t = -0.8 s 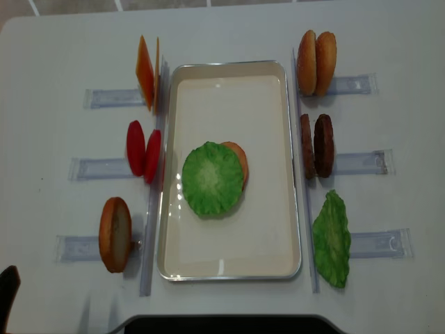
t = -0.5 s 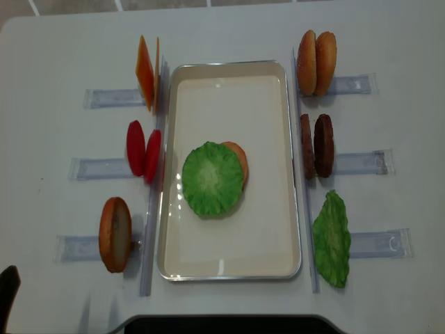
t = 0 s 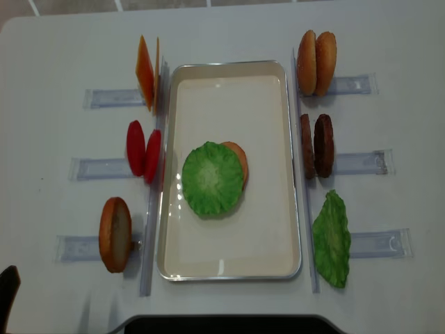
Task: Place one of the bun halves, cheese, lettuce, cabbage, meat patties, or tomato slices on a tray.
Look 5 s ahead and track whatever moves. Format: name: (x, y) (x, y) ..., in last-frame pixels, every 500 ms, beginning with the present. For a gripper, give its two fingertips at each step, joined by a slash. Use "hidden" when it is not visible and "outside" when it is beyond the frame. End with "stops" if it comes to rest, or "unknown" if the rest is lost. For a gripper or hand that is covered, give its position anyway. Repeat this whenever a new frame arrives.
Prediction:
red tomato slice: (152, 156) (152, 156) (152, 156) (152, 156) (152, 156) (152, 156) (150, 156) (157, 134) (195, 146) (206, 150) (212, 152)
robot's left gripper: outside/(19, 255) outside/(19, 255) outside/(9, 249) (14, 158)/(42, 154) (79, 112)/(105, 108) (136, 127)/(162, 122) (145, 160)/(168, 157) (151, 137)/(156, 137) (195, 143)/(199, 142) (206, 149)/(209, 148) (222, 150)/(225, 149)

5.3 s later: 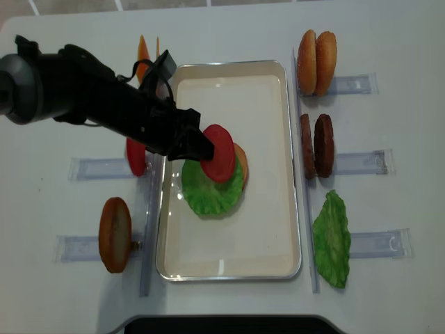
red tomato slice: (218, 153) (218, 148) (221, 146) (221, 154) (219, 158) (213, 172) stops
robot's left gripper: (221, 153)/(224, 151) (221, 148)/(224, 147) (223, 144)/(226, 143) (225, 153)/(228, 152) (220, 158)/(230, 153) (195, 190)/(216, 181) (161, 139)/(184, 131) (89, 96)/(112, 94) (23, 96)/(45, 94) (2, 187)/(27, 184) (5, 271)/(31, 268)

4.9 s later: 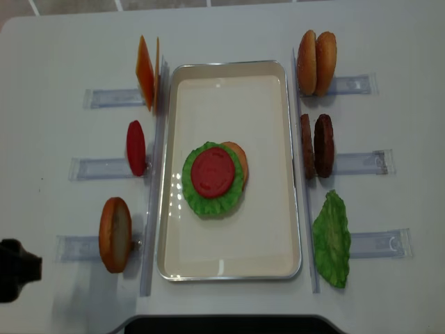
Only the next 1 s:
robot's left gripper: (3, 267)/(29, 263) outside/(25, 256) outside/(17, 255)

